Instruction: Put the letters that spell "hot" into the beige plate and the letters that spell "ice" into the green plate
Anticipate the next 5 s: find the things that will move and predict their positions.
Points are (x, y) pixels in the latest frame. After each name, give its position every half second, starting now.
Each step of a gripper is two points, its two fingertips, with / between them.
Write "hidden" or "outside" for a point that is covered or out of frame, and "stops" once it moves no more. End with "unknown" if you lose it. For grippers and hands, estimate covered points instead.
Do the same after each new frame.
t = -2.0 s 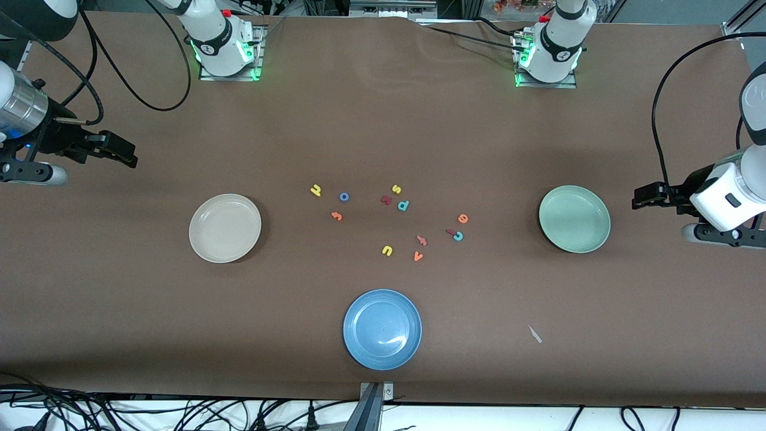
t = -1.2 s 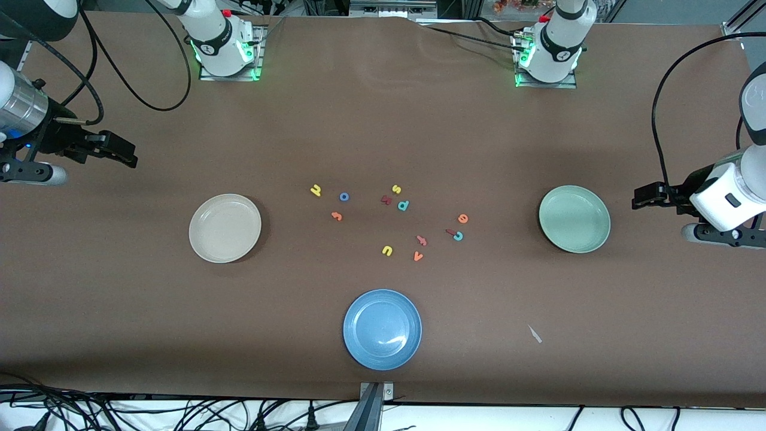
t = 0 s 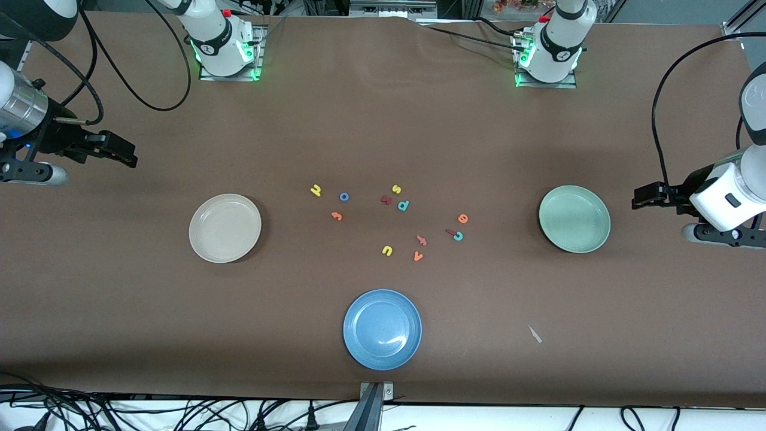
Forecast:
robot's left gripper: (634, 204)/(675, 209) (616, 205)/(659, 208) (562, 212)/(601, 208) (503, 225)/(534, 214) (473, 228)/(499, 214) (461, 234)/(484, 219) (458, 232)/(479, 219) (458, 226)/(477, 215) (458, 223)/(473, 215) (456, 221)/(469, 214) (458, 219)/(465, 215)
robot's right gripper: (88, 159)/(134, 163) (88, 159)/(134, 163) (91, 159)/(137, 163) (103, 164)/(149, 166) (154, 175)/(196, 175) (225, 214)/(264, 219) (271, 225)/(305, 236) (291, 225)/(320, 238) (292, 203)/(320, 216) (296, 192)/(323, 203) (301, 190)/(326, 201)

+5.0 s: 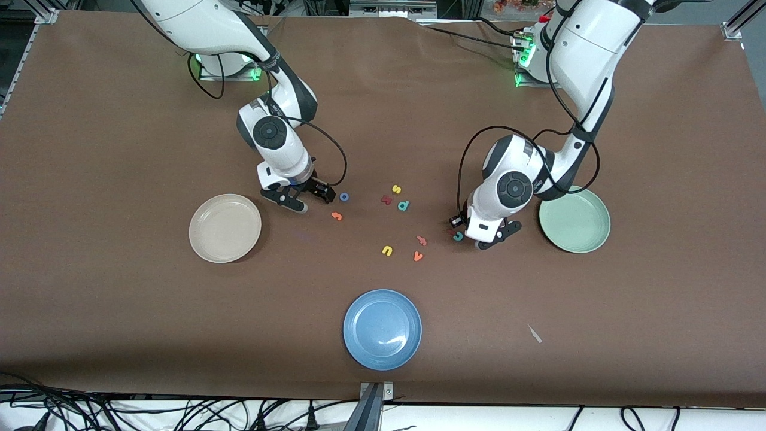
robot's left gripper: (458, 219)/(465, 215) (496, 210)/(504, 206) (573, 208)/(582, 207) (565, 207)/(573, 206) (558, 207)/(579, 206) (538, 218)/(570, 212) (484, 227)/(512, 211) (467, 249)/(484, 225) (452, 243)/(469, 219) (451, 239)/(464, 221) (450, 237)/(458, 227)
robot's right gripper: (301, 190)/(327, 201) (307, 190)/(328, 199) (311, 192)/(325, 198) (311, 194)/(322, 199) (278, 193)/(289, 198) (232, 206)/(244, 209) (214, 211)/(232, 215) (237, 210)/(255, 215) (278, 209)/(296, 217) (315, 208)/(331, 218) (327, 213)/(343, 224)

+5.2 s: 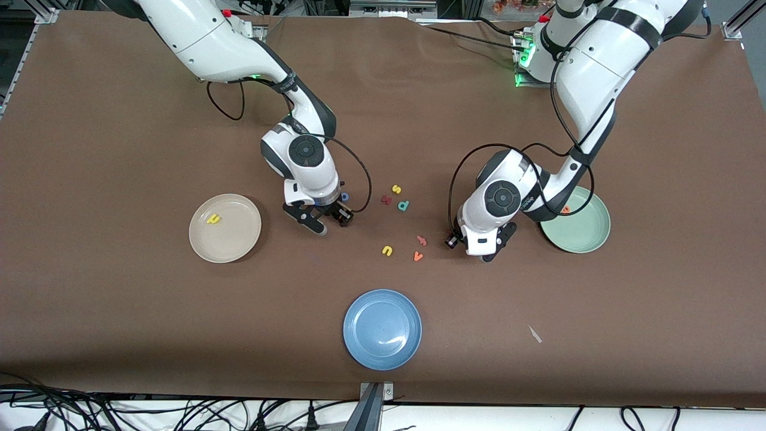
robot's left gripper: (452, 236)/(457, 230) (462, 238)/(467, 233) (507, 221)/(514, 216) (578, 211)/(586, 209) (594, 211)/(601, 210) (583, 212)/(605, 210) (544, 215)/(576, 207) (484, 225)/(509, 209) (456, 239)/(473, 219) (446, 241)/(460, 222) (450, 239)/(458, 228)
robot's right gripper: (327, 214)/(343, 224) (331, 217)/(340, 223) (318, 226)/(327, 232) (267, 225)/(277, 230) (232, 216)/(244, 219) (229, 213)/(248, 219) (269, 207)/(286, 215) (308, 198)/(323, 208) (330, 197)/(344, 207) (338, 194)/(352, 205) (339, 195)/(352, 205)

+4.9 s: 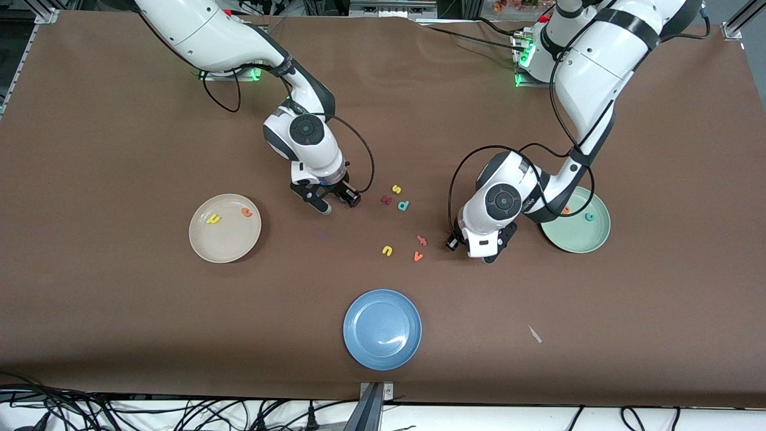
dark red letter i: (451, 232) hidden hidden hidden hidden hidden hidden hidden hidden (558, 204) (558, 204)
robot's left gripper: (450, 239)/(459, 228) (449, 238)/(457, 227) (446, 236)/(453, 227) (456, 232)/(457, 230) (516, 216)/(518, 215) (569, 196)/(572, 196) (557, 194)/(559, 193) (551, 198)/(569, 195) (570, 194)/(607, 188) (600, 198)/(642, 192) (611, 199)/(655, 195)
robot's right gripper: (339, 195)/(352, 205) (340, 198)/(350, 205) (337, 205)/(343, 210) (308, 208)/(315, 213) (275, 206)/(283, 210) (239, 214)/(247, 217) (217, 215)/(237, 222) (211, 213)/(240, 224) (216, 193)/(247, 208) (187, 167)/(224, 182) (114, 153)/(154, 162)

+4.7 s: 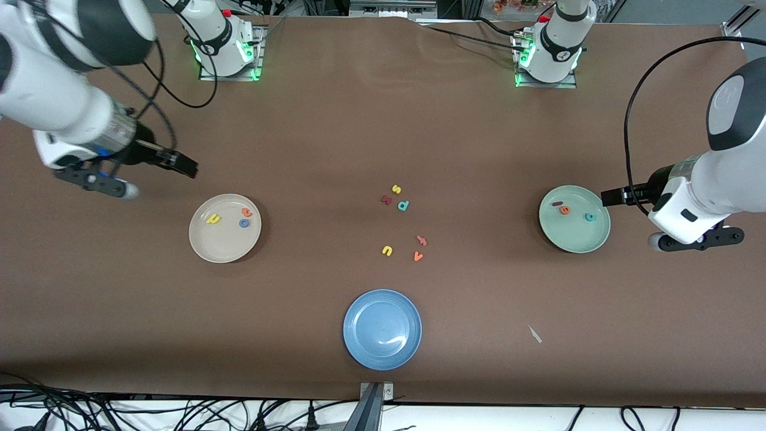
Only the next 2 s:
robot's left gripper: (606, 199)/(650, 193) (623, 198)/(668, 198) (637, 199)/(682, 202) stops
robot's right gripper: (156, 162)/(194, 174) (95, 146)/(138, 152) (89, 140)/(134, 141) stops

